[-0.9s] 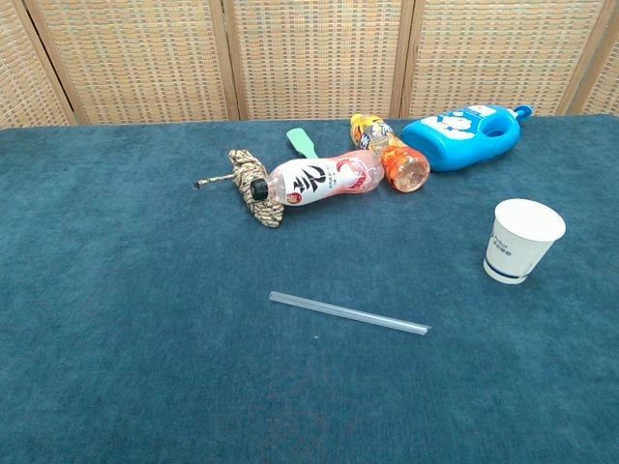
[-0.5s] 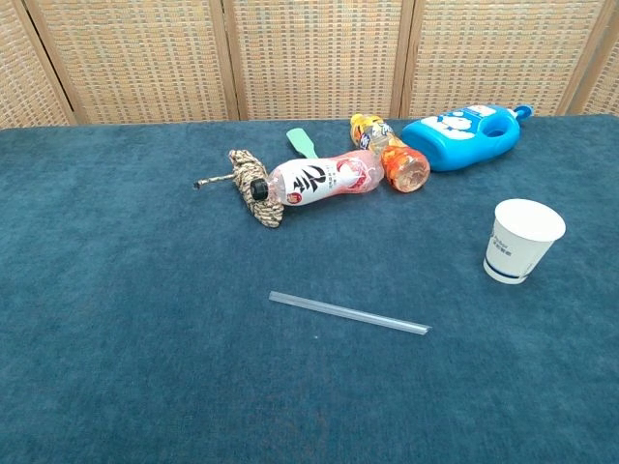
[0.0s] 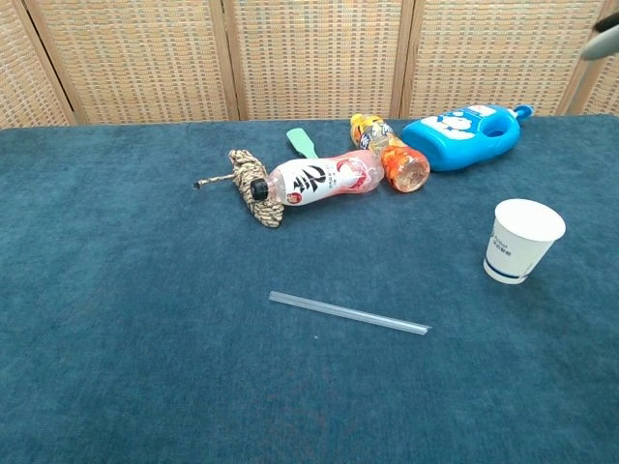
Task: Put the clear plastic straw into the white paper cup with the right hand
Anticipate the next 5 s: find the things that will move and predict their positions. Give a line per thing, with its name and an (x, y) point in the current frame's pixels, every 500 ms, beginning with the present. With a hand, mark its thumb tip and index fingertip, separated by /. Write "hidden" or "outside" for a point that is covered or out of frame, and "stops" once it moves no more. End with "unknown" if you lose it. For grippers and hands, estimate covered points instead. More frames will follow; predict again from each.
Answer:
clear plastic straw: (349, 313) (349, 313) (349, 313) (349, 313) (346, 320) (343, 331) (343, 336) (343, 336) (343, 336) (343, 338) (337, 340)
right robot hand: (617, 140)/(583, 56) (475, 248)/(414, 161) (387, 283)/(352, 235) (349, 293)/(326, 279) (344, 308)/(321, 305) (342, 333)/(312, 321) (337, 357)/(301, 319) (329, 338)/(314, 317) (332, 344)/(320, 326) (330, 349)/(322, 334) (324, 352)/(319, 342)

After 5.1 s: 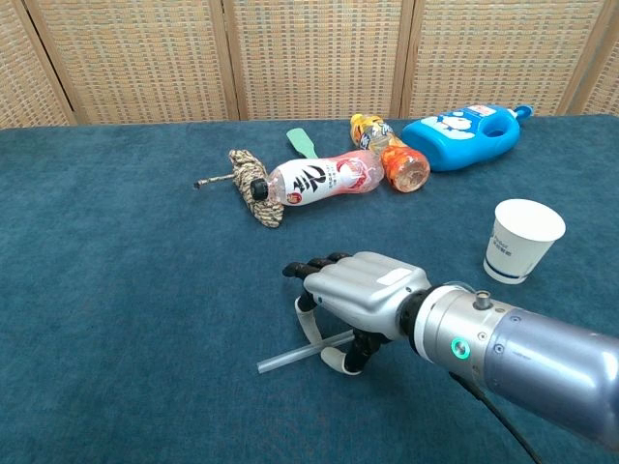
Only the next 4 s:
clear plastic straw: (336, 340) (293, 216) (418, 101) (512, 136) (504, 164) (500, 180) (509, 208) stops
right robot hand: (323, 353)/(318, 343) (282, 221)/(277, 216) (405, 92)/(398, 91) (503, 129)/(493, 127) (495, 158)/(486, 158) (491, 173)/(483, 171) (486, 191)/(473, 163) (522, 167)/(508, 89) outside

